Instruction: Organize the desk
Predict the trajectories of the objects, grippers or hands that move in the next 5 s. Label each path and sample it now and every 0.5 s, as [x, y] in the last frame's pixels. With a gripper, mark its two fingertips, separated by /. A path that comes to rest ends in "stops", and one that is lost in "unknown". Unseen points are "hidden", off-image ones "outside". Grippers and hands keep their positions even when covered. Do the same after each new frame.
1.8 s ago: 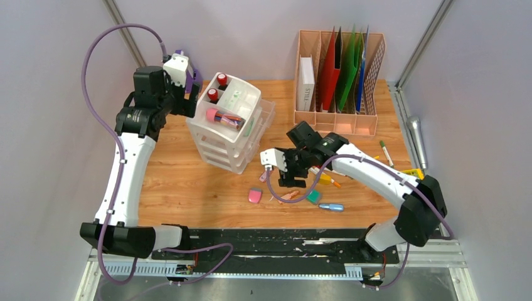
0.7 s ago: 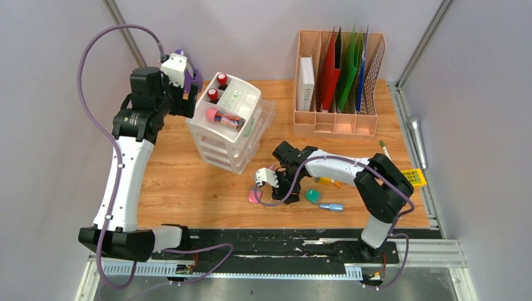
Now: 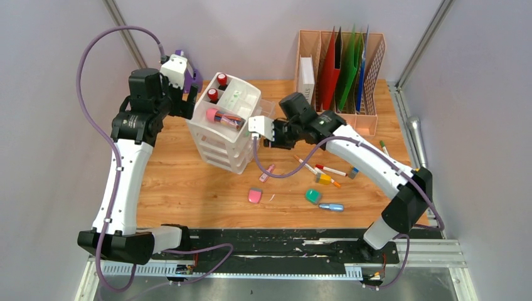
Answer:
robot's right gripper: [273, 146]/[272, 139] [262, 125]/[260, 118] [254, 128]/[251, 121] [256, 130]/[251, 122] [256, 128]/[250, 113] [296, 153]/[298, 132] [324, 213]/[326, 196] [330, 219]/[332, 203] [332, 212]/[332, 207] [319, 177]/[320, 171] [281, 127]/[280, 120]

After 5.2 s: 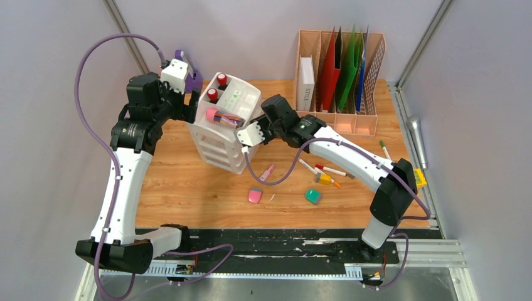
robot's right gripper: [269, 120]/[267, 114] [260, 117]/[256, 112] [261, 120]/[258, 115] [262, 124]/[256, 115] [264, 121]/[257, 101] [284, 137]/[293, 111] [273, 166]/[281, 154] [259, 168]/[265, 160] [262, 172]/[267, 165] [279, 175]/[283, 168] [281, 189]/[286, 165]

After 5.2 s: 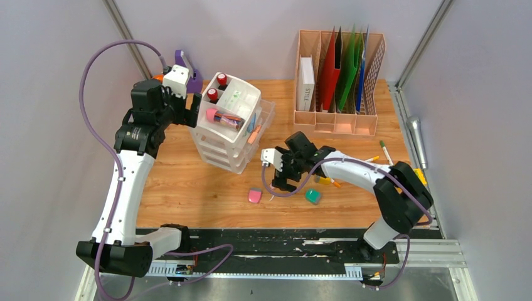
pink highlighter: hidden hidden [277, 182] [282, 176] hidden hidden hidden hidden [258, 119] stops
robot's left gripper: [170, 101]/[197, 109] [170, 101]/[197, 109] [170, 101]/[197, 109] [170, 101]/[197, 109] [170, 101]/[197, 110] [169, 101]/[196, 110] [169, 101]/[196, 110] [169, 101]/[196, 110] [170, 101]/[197, 110] [176, 103]/[202, 109] [183, 102]/[208, 107]
robot's right gripper: [280, 190]/[282, 167] [280, 189]/[277, 168] [279, 189]/[277, 179] [287, 182]/[286, 176] [274, 130]/[272, 124] [261, 123]/[258, 117] [261, 122]/[256, 114] [262, 122]/[255, 109] [275, 123]/[277, 107] [275, 131]/[278, 124] [258, 131]/[261, 126]

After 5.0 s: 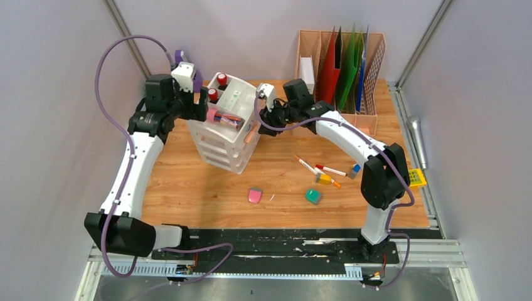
robot's left gripper: [182, 103]/[207, 108] [186, 104]/[211, 108] [188, 104]/[211, 109] [188, 102]/[206, 106] [194, 105]/[203, 107] [196, 110]/[202, 111] [197, 110]/[202, 111] [198, 110]/[202, 111] [198, 110]/[202, 111] stops
robot's right gripper: [259, 132]/[262, 127] [249, 130]/[254, 124] [250, 138]/[260, 128] [252, 139]/[264, 131] [253, 131]/[262, 132] [250, 137]/[254, 142] [249, 137]/[251, 143] [248, 135]/[249, 140] [248, 133]/[248, 139] [250, 132]/[250, 137] [255, 133]/[254, 137]

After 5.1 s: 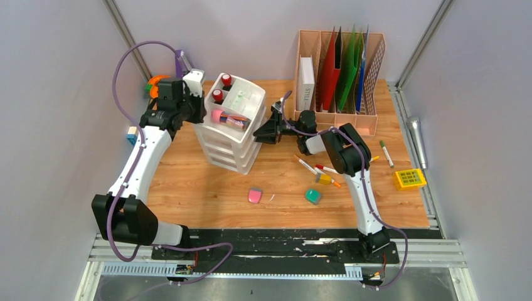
clear lower drawer: [248, 139] [252, 138] [257, 138] stops
yellow and grey stamp: [323, 179] [323, 179] [323, 179] [323, 179] [323, 179] [323, 179] hidden hidden [300, 145] [278, 130] [267, 127]
robot's left gripper: [202, 112]/[204, 112] [204, 112]/[206, 112] [199, 111]/[202, 111] [198, 111]/[201, 112] [198, 112]/[200, 112] [187, 103]/[206, 107] stops
robot's right gripper: [255, 133]/[255, 137] [258, 133]/[258, 137] [266, 131]/[265, 137] [272, 137]/[273, 141] [286, 147]/[294, 141] [312, 176]/[319, 164] [318, 186]/[323, 175] [318, 183]/[321, 178] [307, 163]/[309, 159] [276, 124]/[279, 122] [266, 121]/[269, 121]

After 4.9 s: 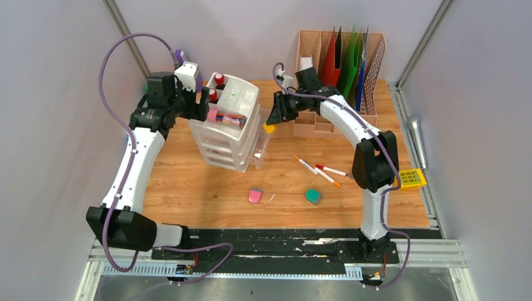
yellow and grey stamp: [269, 127] [264, 125] [259, 133] stops
robot's right gripper: [268, 124]/[271, 123] [264, 120]/[267, 119] [271, 112]/[284, 110] [314, 142]/[331, 130] [345, 169]/[364, 155] [348, 177]/[364, 162] [347, 176]/[359, 164] [349, 179]/[361, 166] [350, 178]/[361, 167] [350, 177]/[358, 169] [343, 155]/[351, 146]

